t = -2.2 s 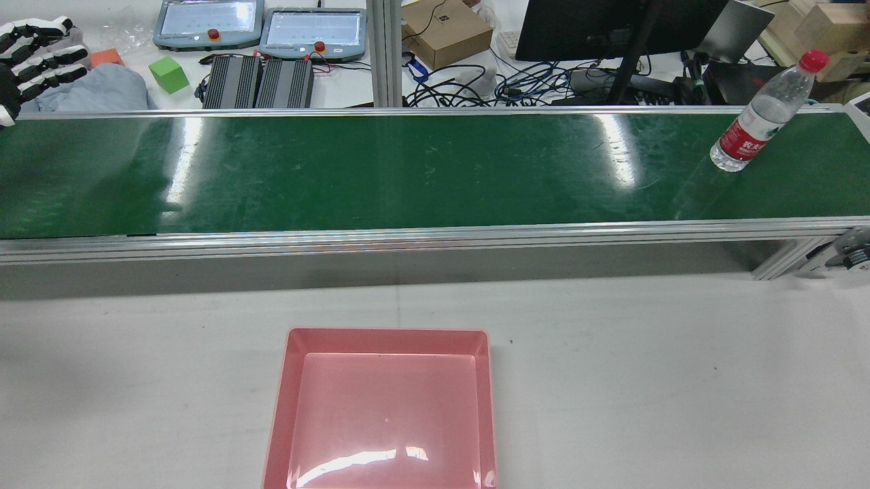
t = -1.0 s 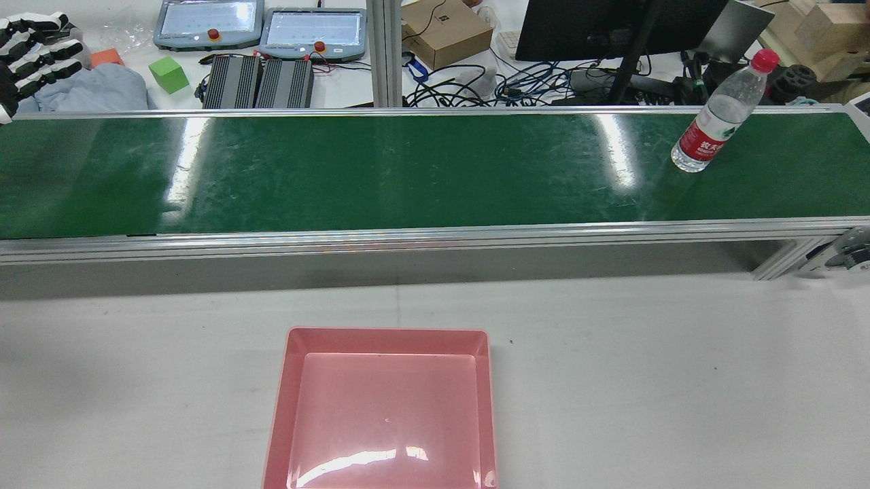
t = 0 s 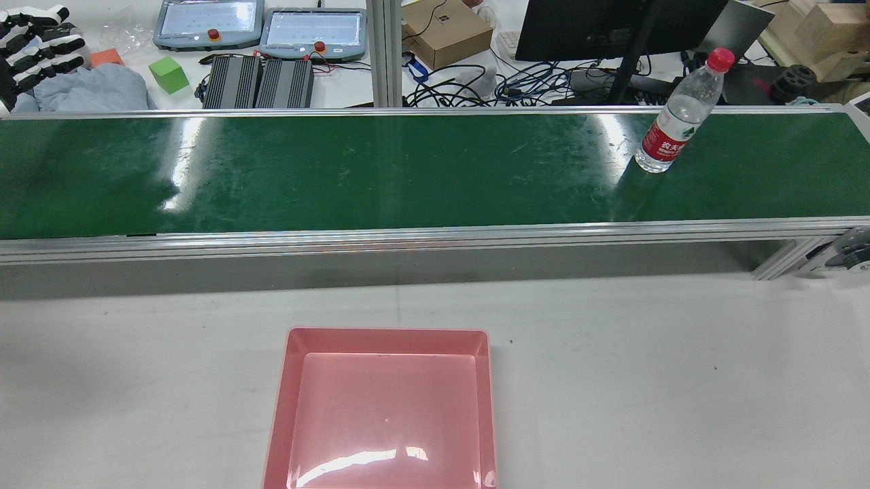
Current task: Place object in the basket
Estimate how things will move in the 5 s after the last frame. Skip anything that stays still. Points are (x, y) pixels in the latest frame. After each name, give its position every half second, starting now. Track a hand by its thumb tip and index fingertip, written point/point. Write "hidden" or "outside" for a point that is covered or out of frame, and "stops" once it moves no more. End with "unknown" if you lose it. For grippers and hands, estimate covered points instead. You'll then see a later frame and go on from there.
clear water bottle with red cap and label: (684, 113) (664, 113) (646, 113) (627, 113) (606, 113) (584, 113) (561, 113) (540, 113) (518, 113) (496, 113) (475, 114)
black and white five-fingered robot hand: (5, 114)/(67, 11) (4, 113)/(64, 10) (17, 116)/(66, 14) (32, 121)/(72, 21) stops

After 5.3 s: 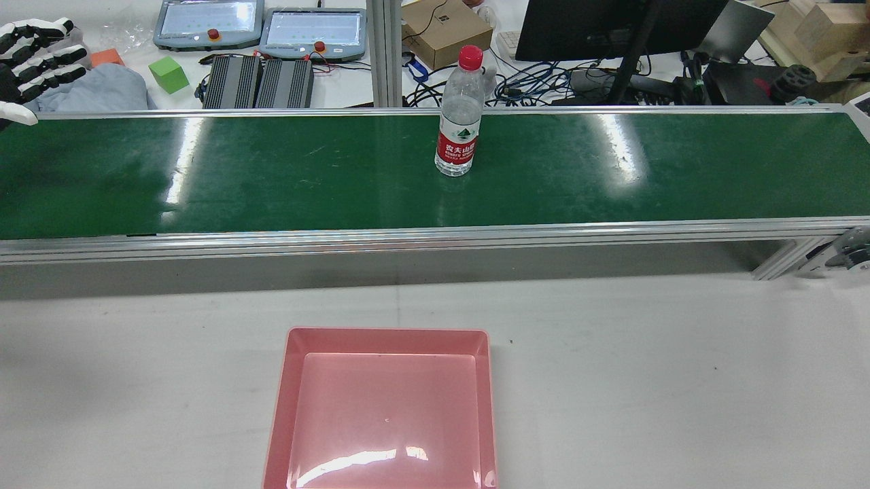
clear water bottle with red cap and label: (462, 114) (440, 114) (416, 114) (393, 114) (370, 114) (346, 114) (323, 114) (299, 114) (275, 114) (250, 114) (228, 114)
black and white five-fingered robot hand: (35, 121)/(71, 23) (37, 121)/(71, 23) (33, 122)/(72, 23) (44, 122)/(80, 24) (86, 117)/(116, 21) (142, 112)/(166, 19) (173, 125)/(193, 32) (205, 138)/(221, 44) (229, 143)/(242, 49) (243, 140)/(256, 49) (244, 136)/(260, 64)

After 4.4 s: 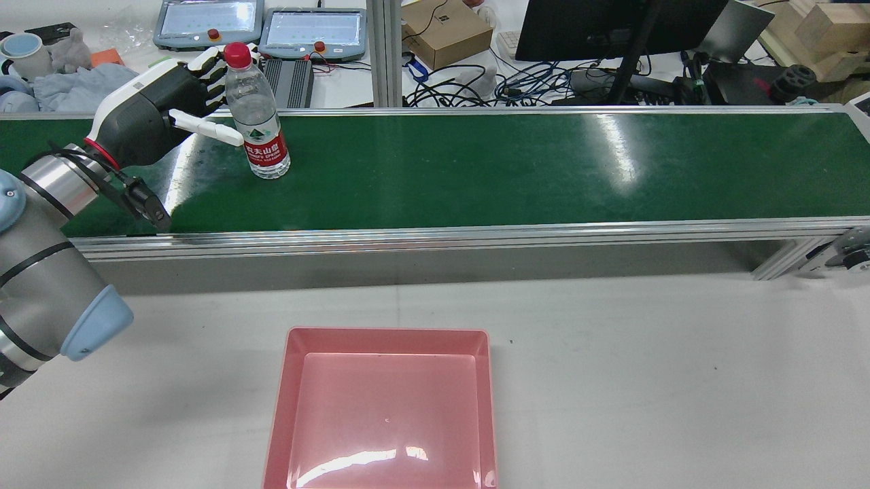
clear water bottle with red cap and label: (256, 114) (233, 114) (211, 113) (195, 117) (208, 133) (226, 183) (245, 234) (262, 283) (267, 315) (308, 418) (317, 435)
black and white five-fingered robot hand: (242, 141)/(254, 48) (244, 137)/(260, 59) (242, 131)/(253, 76) (236, 127)/(235, 62) (251, 162)/(253, 68) (267, 230)/(277, 111) (282, 297)/(302, 153) (298, 362)/(325, 194) (285, 327)/(325, 177) (241, 282)/(339, 140) (194, 269)/(336, 136)

